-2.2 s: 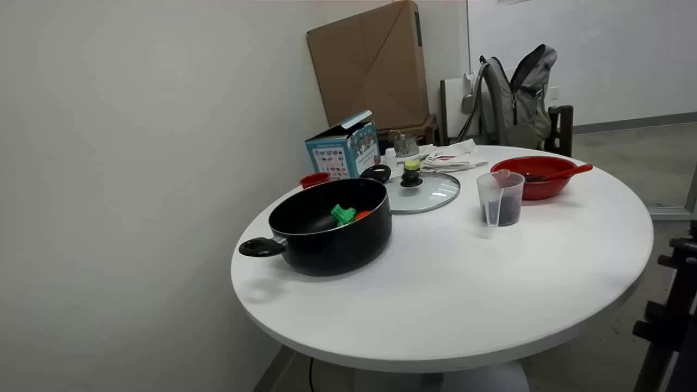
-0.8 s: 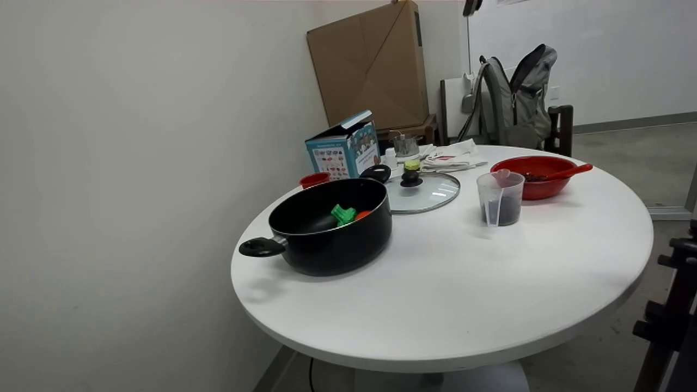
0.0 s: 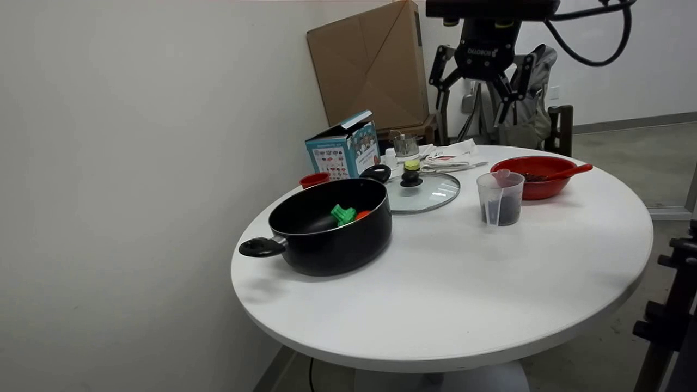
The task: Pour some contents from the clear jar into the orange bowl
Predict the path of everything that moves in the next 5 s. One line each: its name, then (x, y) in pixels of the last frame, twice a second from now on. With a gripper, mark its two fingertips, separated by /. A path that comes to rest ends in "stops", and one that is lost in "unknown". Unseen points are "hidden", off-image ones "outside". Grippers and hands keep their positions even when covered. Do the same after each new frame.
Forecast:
clear plastic measuring jar: (500, 199) (500, 199) (500, 199) (500, 199) (500, 199) (500, 199) (500, 199) (500, 199) (497, 198) (490, 195) (469, 177)
gripper: (492, 125)/(441, 114) (506, 156)/(461, 144) (493, 176)/(449, 165) (505, 201)/(456, 193) (517, 194)/(467, 190) (522, 184)/(470, 186) (522, 182)/(471, 187) (520, 191)/(470, 197) (506, 201)/(472, 204) (494, 204)/(479, 205) (467, 183)/(452, 182)

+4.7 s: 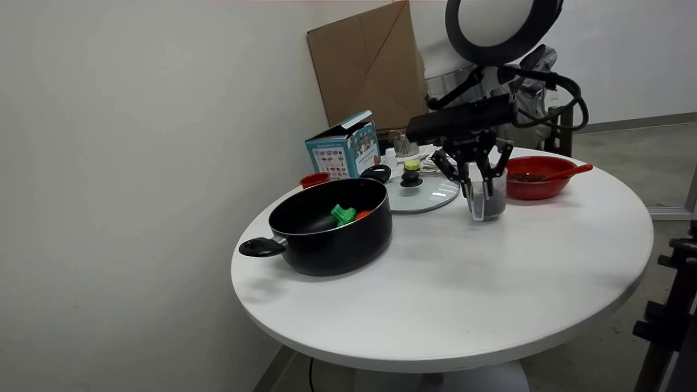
clear plastic measuring jar: (485, 193) (455, 163) (480, 143) (496, 135) (499, 130) (503, 125) (496, 119) (499, 129) (500, 130) (500, 127) (500, 124)
gripper: (486, 198)/(471, 199) (452, 160)/(437, 158) (480, 131)/(466, 130) (501, 117)/(487, 116) (504, 111)/(491, 111) (507, 102)/(497, 102) (502, 94)/(493, 94) (506, 102)/(497, 103) (511, 107)/(501, 109) (511, 97)/(501, 100) (514, 93)/(504, 96)

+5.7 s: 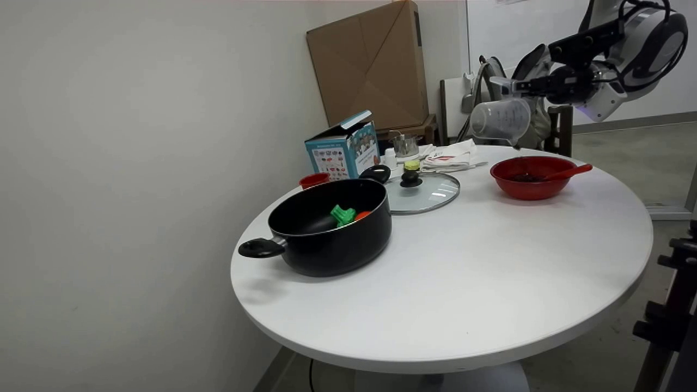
clear plastic measuring jar: (500, 119) (498, 120) (490, 119) (488, 122) (501, 121) (504, 129) (495, 143) (485, 158) (482, 162) (486, 175) (494, 194)
gripper: (514, 90)/(504, 92) (511, 91)/(502, 94) (504, 91)/(494, 93) (499, 90)/(489, 93) (510, 99)/(502, 101) (517, 98)/(509, 99) (499, 125)/(489, 125) (483, 147)/(470, 146) (484, 151)/(470, 151) (493, 178)/(477, 179) (510, 195)/(494, 197)

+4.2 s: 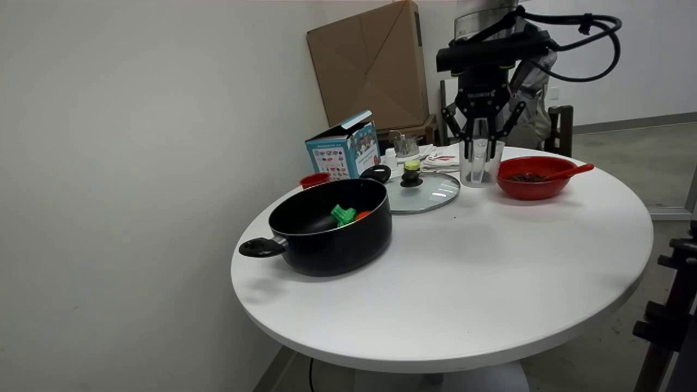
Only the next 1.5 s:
clear plastic measuring jar: (480, 163) (489, 182) (498, 197) (507, 204)
gripper: (486, 161)/(471, 161) (500, 186)/(484, 188) (516, 199)/(500, 202) (531, 204)/(501, 210)

